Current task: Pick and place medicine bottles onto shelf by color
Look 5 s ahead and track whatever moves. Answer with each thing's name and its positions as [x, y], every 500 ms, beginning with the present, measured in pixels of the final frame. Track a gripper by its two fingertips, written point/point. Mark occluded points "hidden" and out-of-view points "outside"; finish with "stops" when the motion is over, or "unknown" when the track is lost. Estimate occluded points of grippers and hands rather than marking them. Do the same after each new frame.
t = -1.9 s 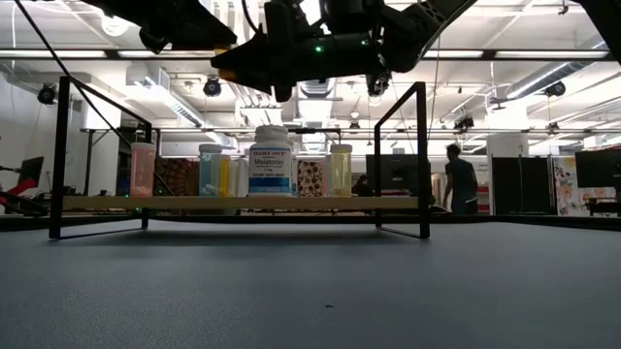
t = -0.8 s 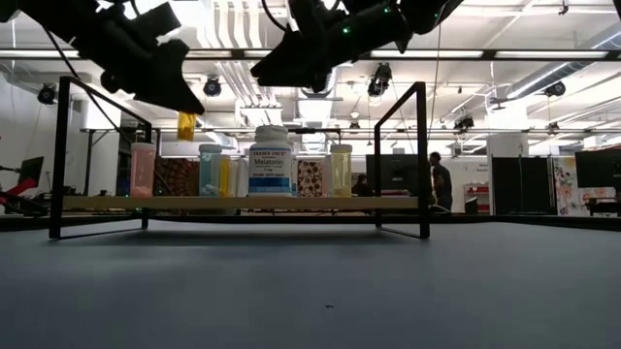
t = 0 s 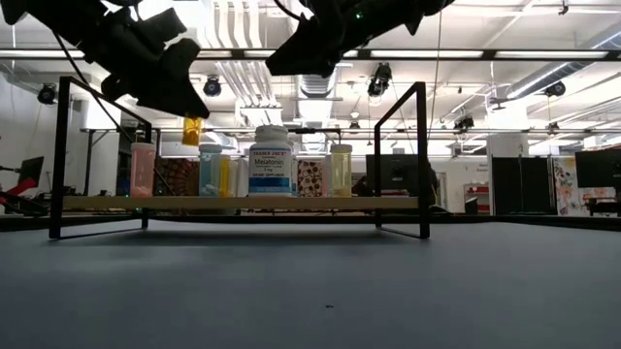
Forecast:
amber pill bottle: [192, 128] [205, 86] [209, 65] [207, 66] [203, 71] [194, 90] [192, 100] [185, 121] [180, 137] [186, 132] [214, 82]
robot's left gripper: [196, 111]/[204, 110] [204, 94]/[212, 92] [208, 55]/[214, 52] [214, 49]/[221, 44] [204, 59]/[209, 57] [204, 76]/[207, 76] [200, 86]/[205, 86] [197, 103]/[204, 101] [185, 125]/[194, 124] [190, 121]/[199, 121] [210, 80]/[219, 76]
robot's right gripper: [266, 64]/[269, 71] [272, 70]/[274, 76] [250, 58]/[253, 64] [226, 64]/[233, 72] [227, 66]/[233, 74] [224, 48]/[228, 57] [218, 59]/[223, 69] [230, 82]/[233, 91] [240, 83]/[242, 91] [240, 83]/[242, 92] [233, 74]/[236, 86]

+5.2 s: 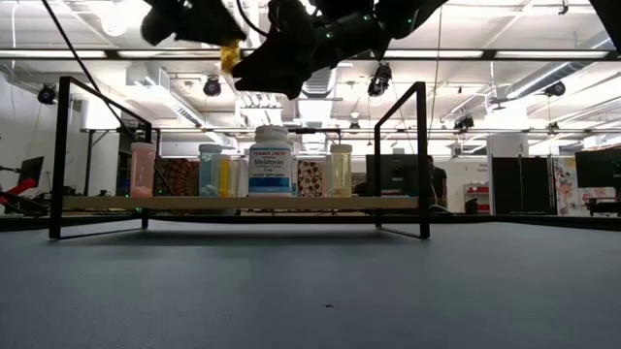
amber pill bottle: [230, 54] [230, 54] [231, 53] [232, 50] [240, 39] [247, 28] [249, 22] stops
robot's left gripper: [233, 46]/[240, 41] [238, 41]/[244, 35] [238, 40]/[245, 34] [238, 35]/[244, 31] [229, 26]/[237, 15] [230, 23]/[238, 9] [240, 17]/[251, 5] [245, 16]/[253, 9] [247, 14]/[252, 10] [247, 17]/[251, 14] [247, 18]/[250, 16]
robot's right gripper: [232, 73]/[235, 85] [230, 70]/[233, 83] [224, 57]/[226, 67] [225, 59]/[226, 64] [232, 62]/[233, 67] [243, 39]/[244, 44] [240, 30]/[242, 35] [239, 28]/[241, 33] [239, 28]/[240, 33] [238, 28]/[241, 34] [238, 29]/[242, 40]

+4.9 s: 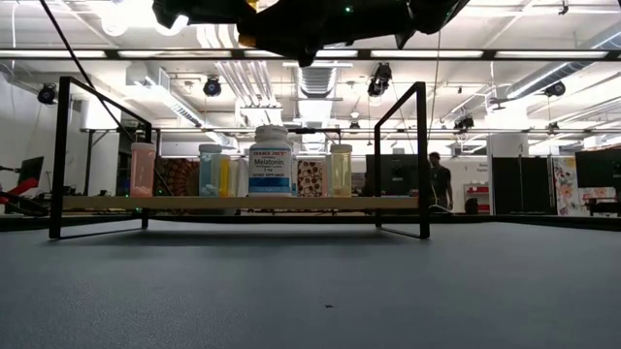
amber pill bottle: [248, 22] [244, 19] [237, 8] [243, 22] [245, 28] [244, 29] [244, 29] [244, 29] [243, 40] [204, 83] [180, 129]
robot's left gripper: [247, 18]/[250, 15] [243, 17]/[247, 15] outside [247, 22]/[246, 15] [247, 24]/[247, 21] [246, 26]/[247, 23] [246, 27]/[247, 24] [240, 26]/[241, 19] [210, 12]/[207, 7] outside outside
robot's right gripper: [238, 28]/[242, 38] [247, 42]/[250, 53] [309, 16]/[296, 14] outside/[267, 6] [251, 5]/[250, 18] [246, 6]/[246, 17] [246, 11]/[246, 16] [246, 10]/[246, 16] [244, 24]/[246, 29] [203, 65]/[207, 69] [180, 112]/[186, 115]

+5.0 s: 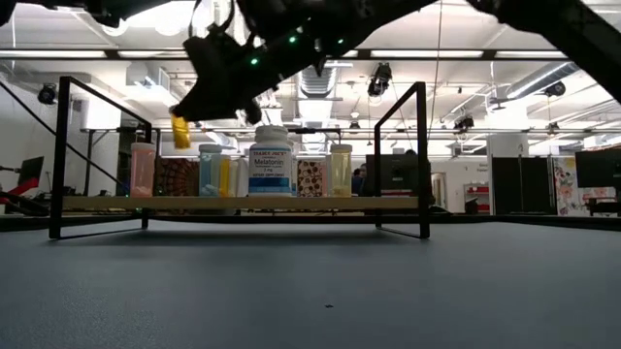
amber pill bottle: [180, 129] [165, 144] [164, 142] [164, 152] [164, 162] [164, 169] [164, 174] stops
robot's left gripper: outside outside outside outside outside outside outside outside outside outside [209, 43]/[210, 37]
robot's right gripper: [180, 112]/[186, 115] [163, 124]/[169, 127] [161, 124]/[168, 126] [169, 154]/[175, 156] [159, 148]/[165, 151] [159, 150]/[167, 153] [160, 153]/[167, 155] [161, 155]/[171, 158] [184, 134]/[191, 136] [261, 90]/[260, 92] [326, 80]/[326, 80]

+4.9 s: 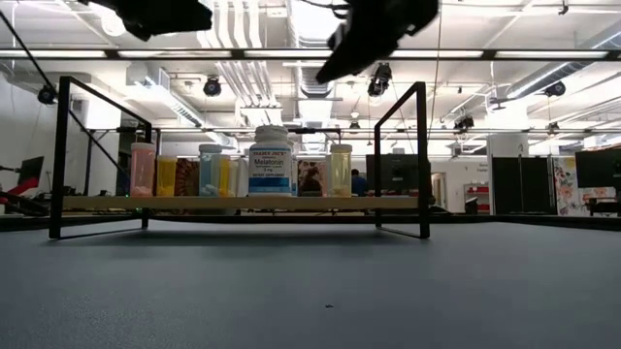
robot's left gripper: [209, 23]/[209, 15] [167, 119]/[167, 119] [167, 133]/[167, 133] [163, 137]/[163, 137] [169, 140]/[169, 140] [175, 152]/[175, 152] [175, 147]/[175, 147] [161, 145]/[161, 145] [161, 150]/[161, 150] [163, 148]/[163, 148] [173, 139]/[173, 139]
robot's right gripper: [316, 83]/[316, 83] [354, 76]/[354, 76] [364, 88]/[364, 88] stops

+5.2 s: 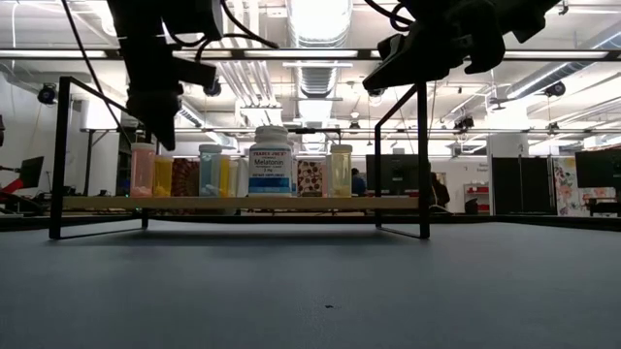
robot's left gripper: [170, 144]/[170, 144] [164, 151]/[164, 151] [168, 145]/[168, 145] [180, 130]/[180, 130] outside [153, 5]/[153, 5] [133, 27]/[133, 27] [134, 52]/[134, 52] [135, 56]/[135, 56] stops
robot's right gripper: [365, 91]/[365, 91] [366, 92]/[366, 92] [366, 93]/[366, 93] [366, 93]/[366, 93] [399, 78]/[399, 78] [451, 73]/[451, 73] [483, 57]/[483, 57] [486, 52]/[486, 52] [478, 90]/[478, 90] stops

